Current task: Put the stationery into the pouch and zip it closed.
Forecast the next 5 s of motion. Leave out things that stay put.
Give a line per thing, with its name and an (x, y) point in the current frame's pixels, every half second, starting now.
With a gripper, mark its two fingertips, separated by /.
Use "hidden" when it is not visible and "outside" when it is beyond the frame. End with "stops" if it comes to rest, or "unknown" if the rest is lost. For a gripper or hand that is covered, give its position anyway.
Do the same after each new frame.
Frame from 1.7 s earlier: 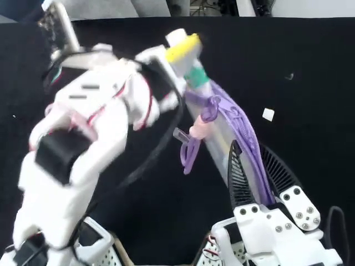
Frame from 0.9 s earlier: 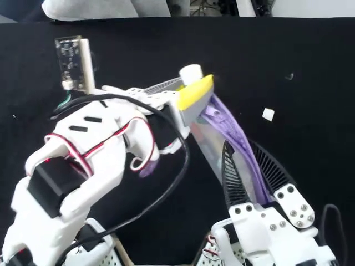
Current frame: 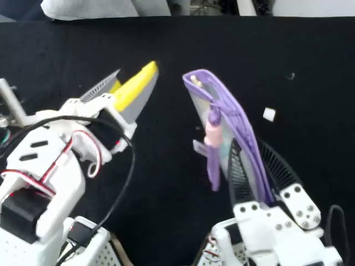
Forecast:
purple mesh zipper pouch: (231, 137) (240, 128) (249, 118) (270, 116) (294, 116) (291, 125) (266, 102) (257, 98) (244, 111) stops
green and white glue stick: (224, 147) (233, 131) (241, 116) (259, 112) (280, 111) (268, 109) (253, 99) (246, 96) (232, 105) (232, 108) (232, 111)
cream pen: (216, 120) (227, 106) (238, 92) (260, 86) (285, 83) (280, 100) hidden hidden (247, 115) stops
left gripper: (155, 62)/(120, 70) (155, 76)/(123, 85) (156, 91)/(127, 100) (156, 94)/(128, 102) (156, 93)/(129, 101) (160, 90)/(132, 95) (186, 87)/(156, 87) (224, 119)/(192, 103) (227, 127)/(199, 107) (219, 121)/(199, 106) (197, 106)/(187, 97)
right gripper: (234, 139)/(255, 139) (241, 133)/(261, 129) (249, 127)/(268, 120) (270, 130)/(291, 127) (294, 135)/(318, 139) (296, 139)/(323, 150) (271, 102)/(290, 107) (260, 93)/(278, 97) (250, 102)/(270, 106) (249, 104)/(267, 107) (248, 105)/(266, 107)

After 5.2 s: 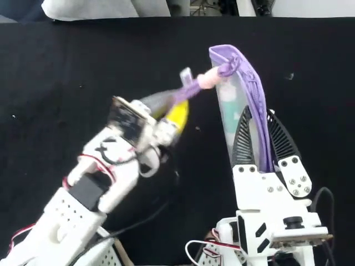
purple mesh zipper pouch: (244, 111) (236, 122) (238, 131) (230, 137) (193, 140) (179, 142) stops
green and white glue stick: (231, 112) (224, 120) (227, 130) (214, 140) (169, 131) (156, 121) stops
cream pen: (248, 117) (236, 117) (234, 125) (221, 144) (177, 147) (159, 148) stops
left gripper: (185, 98)/(180, 90) (131, 52)/(125, 50) (112, 46)/(106, 45) (101, 46)/(97, 46) (78, 50)/(74, 50) (69, 56)/(64, 56) (74, 68)/(69, 67) (78, 84)/(73, 83) (80, 100)/(75, 100) (81, 112)/(77, 111) (81, 121)/(77, 120)
right gripper: (247, 105)/(266, 108) (238, 122)/(255, 117) (239, 128)/(255, 122) (248, 134)/(263, 130) (263, 142)/(273, 139) (256, 136)/(263, 135) (222, 114)/(229, 112) (202, 110)/(208, 108) (209, 114)/(219, 110) (215, 119)/(228, 116) (211, 106)/(229, 104)

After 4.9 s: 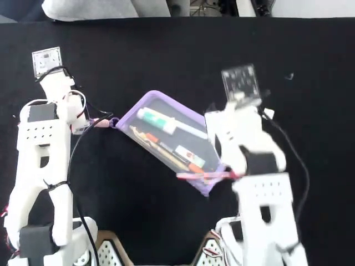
green and white glue stick: (156, 121) (156, 121) (156, 121) (156, 121) (156, 122) (155, 123) (154, 125) (152, 127) stops
white pen: (176, 123) (176, 123) (176, 123) (176, 123) (175, 124) (174, 124) (173, 126) stops
left gripper: (81, 121)/(77, 120) (82, 122)/(78, 121) (84, 126)/(80, 125) (81, 125)/(77, 124) (66, 127)/(63, 127) (38, 133)/(35, 134) (37, 135)/(29, 140) (53, 134)/(39, 143) (67, 122)/(40, 140) (60, 103)/(31, 118) (54, 96)/(29, 107)
right gripper: (212, 105)/(230, 104) (205, 110)/(223, 107) (188, 111)/(206, 106) (183, 117)/(199, 113) (180, 121)/(193, 116) (178, 120)/(187, 116) (177, 120)/(184, 116) (176, 120)/(183, 116) (176, 120)/(183, 116) (180, 118)/(188, 114) (193, 107)/(203, 103)

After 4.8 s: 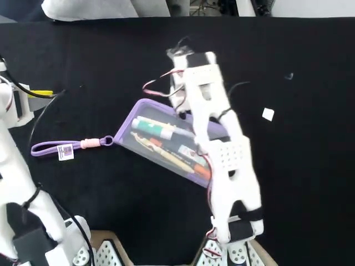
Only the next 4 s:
left gripper: (55, 93)/(27, 105) (53, 101)/(32, 109) (50, 110)/(38, 113) (55, 121)/(48, 122) (71, 136)/(65, 137) (87, 151)/(82, 152) (95, 163)/(90, 163) (97, 175)/(92, 176) (97, 175)/(92, 176)
right gripper: (182, 116)/(191, 112) (210, 92)/(220, 89) (238, 68)/(249, 65) (252, 67)/(262, 64) (244, 99)/(253, 97) (236, 131)/(243, 130) (234, 151)/(240, 150) (233, 171)/(239, 171) (247, 179)/(252, 180)

